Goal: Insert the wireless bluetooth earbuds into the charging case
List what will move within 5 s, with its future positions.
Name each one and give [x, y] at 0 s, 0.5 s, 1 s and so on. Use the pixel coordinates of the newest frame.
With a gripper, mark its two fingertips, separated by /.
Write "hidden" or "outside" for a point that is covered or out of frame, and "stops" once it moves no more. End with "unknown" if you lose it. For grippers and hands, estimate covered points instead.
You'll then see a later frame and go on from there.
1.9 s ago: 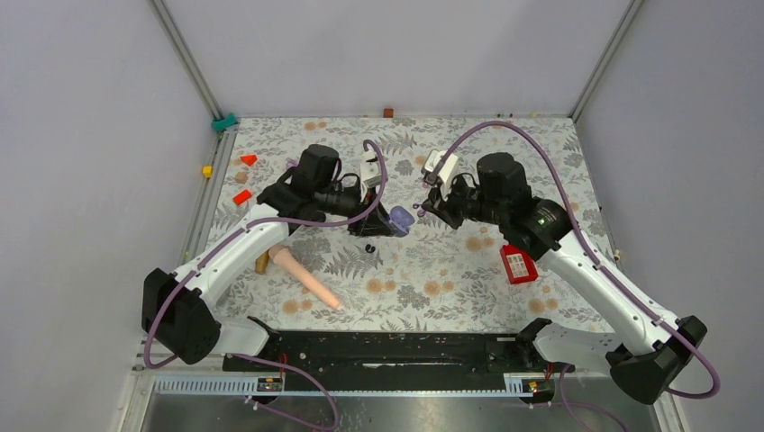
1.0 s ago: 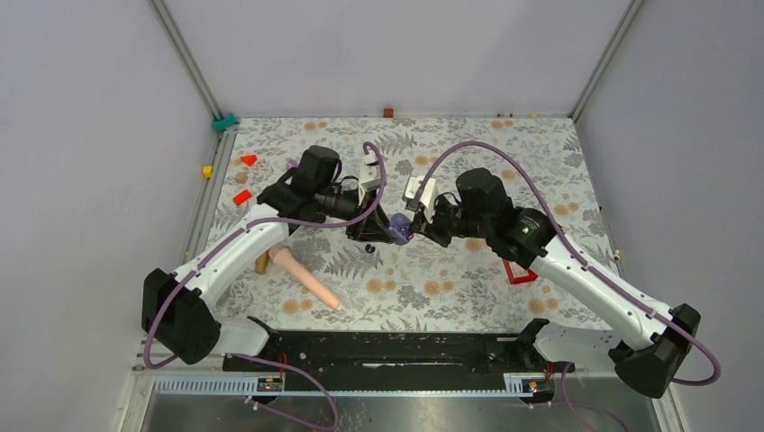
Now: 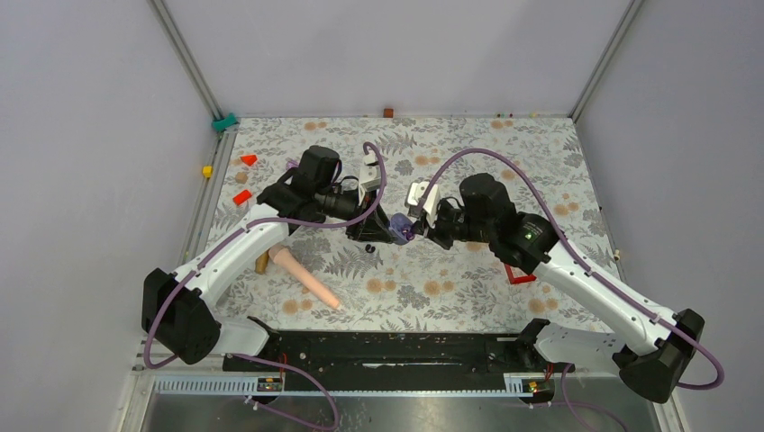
purple earbud 1: [408, 232] [407, 233] [404, 232] [401, 232] [397, 232] [396, 232] stops
robot's right gripper: [411, 229]/[411, 228] [409, 231]/[409, 230] [406, 239]/[407, 234] [412, 220]/[430, 181] [466, 144]/[510, 131] [442, 150]/[483, 139] [445, 150]/[486, 137] [432, 140]/[468, 127] [414, 151]/[440, 149] [412, 166]/[434, 171] [409, 180]/[424, 186]

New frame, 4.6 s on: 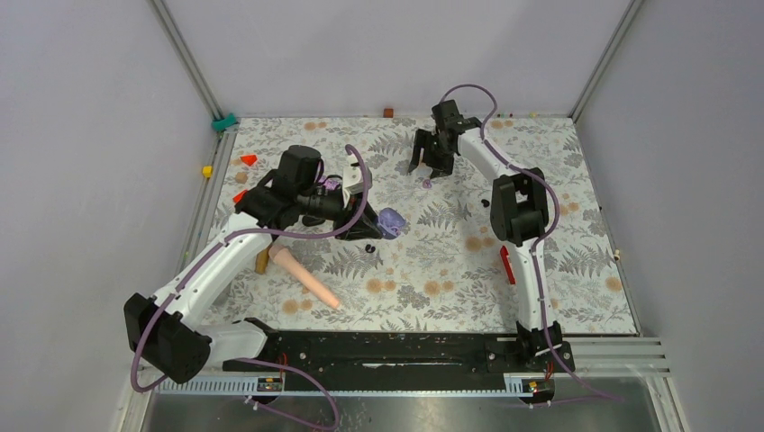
purple earbud 2: [426, 184] [426, 199] [426, 214] [430, 214] hidden hidden [426, 233] hidden hidden [426, 233] [426, 233]
robot's right gripper: [410, 171]/[431, 177] [409, 184]/[422, 189] [417, 211]/[429, 217] [423, 202]/[435, 205] [416, 227]/[429, 217] [426, 222]/[426, 222] [423, 216]/[426, 213] [444, 242]/[444, 231] [431, 235]/[428, 225] [434, 221]/[440, 186] [411, 219]/[416, 189]

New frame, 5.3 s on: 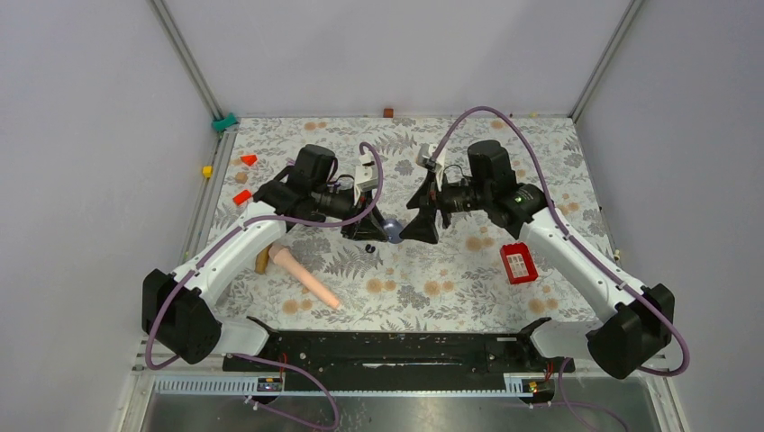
robot's right gripper: [399, 234]/[406, 207] [396, 235]/[405, 208] [407, 222]/[422, 190] [423, 213]/[438, 179] [438, 242]/[441, 212] [434, 237]/[433, 216] [434, 246]/[432, 236] [431, 241]/[429, 233] stops

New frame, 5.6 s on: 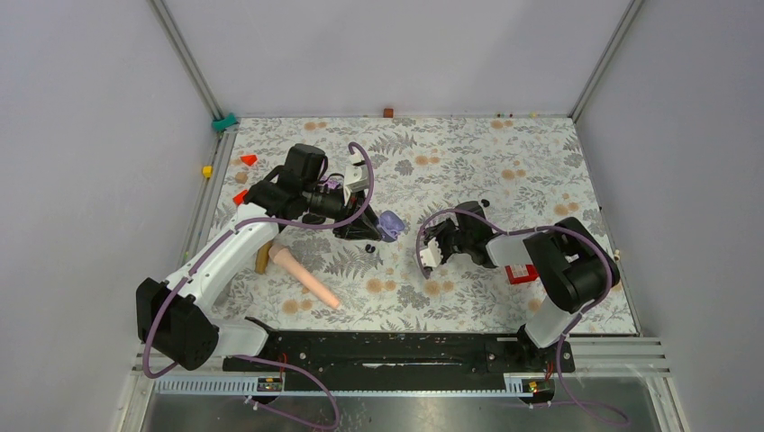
lavender charging case: [390, 226] [390, 226] [390, 226] [389, 232] [394, 241] [399, 249] [403, 258] stops
purple earbud 1: [392, 232] [392, 232] [391, 232] [391, 238] [395, 246] [399, 255] [403, 264] stops
purple earbud 2: [426, 233] [423, 232] [424, 227] [438, 227] [429, 236] [420, 244] [411, 253] [407, 254] stops
robot's left gripper: [382, 227]/[382, 235] [382, 227]/[382, 235] [382, 227]/[382, 235] [383, 234]/[383, 242] [392, 250]/[390, 259] [394, 254]/[392, 263] [396, 257]/[393, 266] stops
robot's right gripper: [427, 233]/[426, 230] [423, 233]/[423, 232] [432, 218]/[432, 218] [443, 230]/[443, 230] [436, 232]/[436, 232] [424, 248]/[424, 248] [416, 255]/[416, 255] [411, 254]/[411, 254] stops

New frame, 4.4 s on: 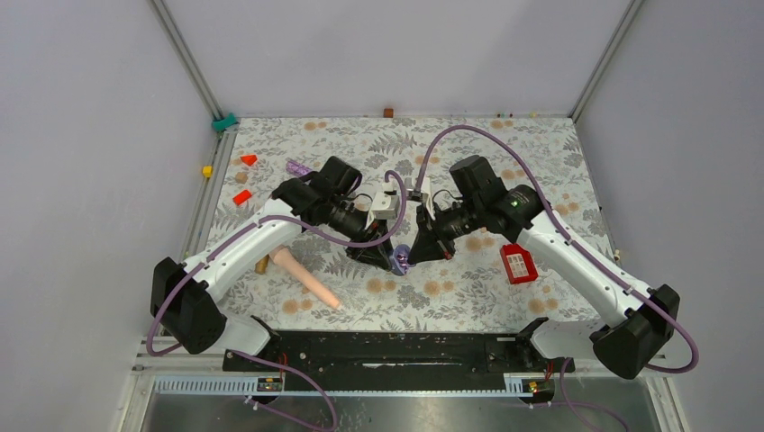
robot's right gripper: [408, 260]/[408, 260] [407, 255]/[407, 255] [405, 258]/[405, 258] [404, 260]/[404, 260] [402, 261]/[403, 258] [417, 256]/[418, 247] [417, 247]/[422, 234] [416, 272]/[417, 255] [407, 277]/[410, 247] [403, 266]/[405, 252] [404, 265]/[404, 257]

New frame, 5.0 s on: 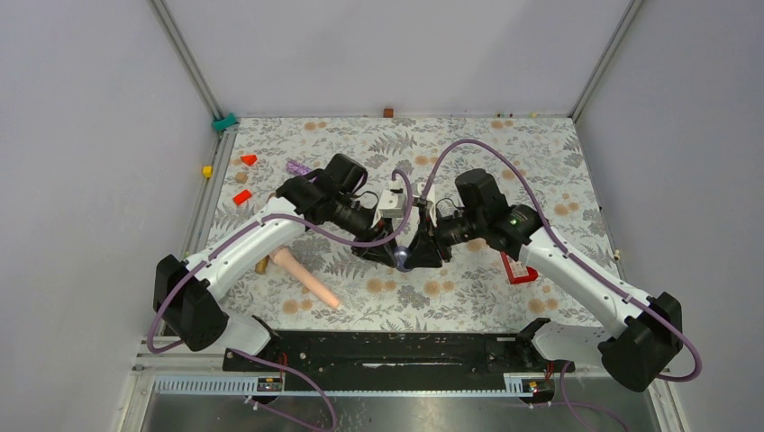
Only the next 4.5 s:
lavender charging case: [402, 259] [403, 255] [404, 251] [412, 236] [440, 198] hidden hidden hidden [511, 203] [510, 210]
robot's left gripper: [399, 256]/[397, 264] [401, 251]/[400, 259] [402, 248]/[401, 256] [403, 234]/[399, 264] [377, 204]/[381, 234] [355, 188]/[364, 219] [337, 195]/[352, 222] [324, 201]/[341, 228] [322, 201]/[339, 229] [310, 196]/[331, 223]
robot's right gripper: [404, 265]/[404, 256] [404, 271]/[405, 252] [403, 266]/[404, 256] [404, 264]/[405, 254] [435, 214]/[439, 208] [492, 185]/[499, 185] [506, 201]/[513, 201] [509, 200]/[517, 200] [501, 207]/[524, 207] [514, 192]/[542, 188]

